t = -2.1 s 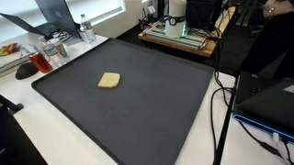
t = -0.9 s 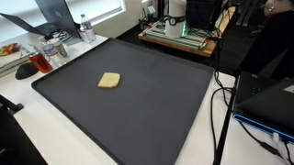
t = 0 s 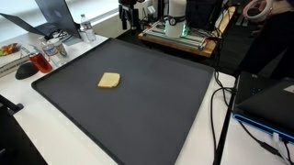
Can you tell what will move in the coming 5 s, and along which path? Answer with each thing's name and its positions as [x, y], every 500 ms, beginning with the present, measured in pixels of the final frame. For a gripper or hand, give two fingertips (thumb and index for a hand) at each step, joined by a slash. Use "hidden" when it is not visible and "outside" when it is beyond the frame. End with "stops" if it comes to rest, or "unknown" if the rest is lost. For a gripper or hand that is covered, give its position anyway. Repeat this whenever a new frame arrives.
operator's hand: [260, 6]/[254, 7] [257, 13]/[243, 21] outside outside [281, 13]/[285, 20] [278, 19]/[284, 28] outside outside outside outside outside
gripper: [125, 29]/[133, 35] [118, 40]/[122, 44] [117, 42]/[121, 46] [113, 43]/[116, 45] [102, 48]/[104, 50] [91, 54]/[95, 56] [82, 58]/[90, 60] [76, 62]/[89, 65] [77, 69]/[94, 72] [80, 76]/[102, 76] [91, 79]/[113, 77]

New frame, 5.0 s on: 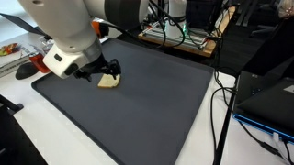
gripper: [91, 79]/[113, 77] [100, 76]/[122, 81] [103, 72]/[121, 85] [110, 68]/[120, 86] [123, 64]/[128, 84] [133, 62]/[140, 81] [131, 59]/[141, 75] [125, 54]/[134, 64] [119, 45]/[128, 51] [118, 38]/[129, 41] [104, 28]/[113, 27]

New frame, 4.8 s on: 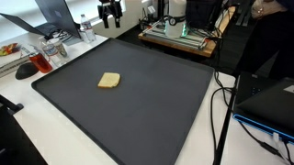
gripper: [107, 28]/[117, 28] [103, 34]/[112, 33] [100, 44]/[109, 43] [103, 55]/[110, 56] [104, 66]/[108, 72] [105, 70]/[108, 76] [105, 72]/[108, 78] [106, 76]/[107, 78] stops

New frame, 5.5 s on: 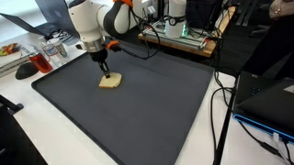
gripper: [108, 76]/[108, 77] [109, 76]/[110, 77] [106, 71]/[109, 78] [103, 65]/[110, 74] [105, 63]/[116, 73] [103, 62]/[118, 72] [103, 72]/[120, 80] [102, 78]/[119, 85] [105, 74]/[121, 83] [107, 65]/[120, 77] [113, 58]/[124, 69]

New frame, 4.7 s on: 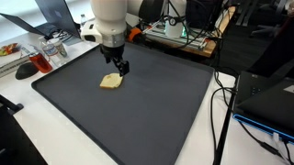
gripper: [109, 63]/[121, 75] [117, 56]/[127, 66] [123, 51]/[131, 57] [125, 50]/[131, 53] [116, 45]/[119, 45] [111, 44]/[112, 43] [105, 52]/[105, 51] [97, 56]/[99, 56] [90, 59]/[94, 60] [87, 63]/[91, 66] [85, 67]/[91, 72]

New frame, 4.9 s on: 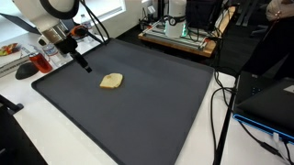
gripper: [85, 67]/[91, 71] [85, 69]/[92, 75] [86, 72]/[97, 80] [88, 74]/[102, 83] [90, 76]/[107, 86] [99, 77]/[116, 89] [109, 77]/[124, 92] [115, 79]/[130, 94] [115, 74]/[131, 88] [119, 61]/[135, 74] [121, 54]/[137, 64]

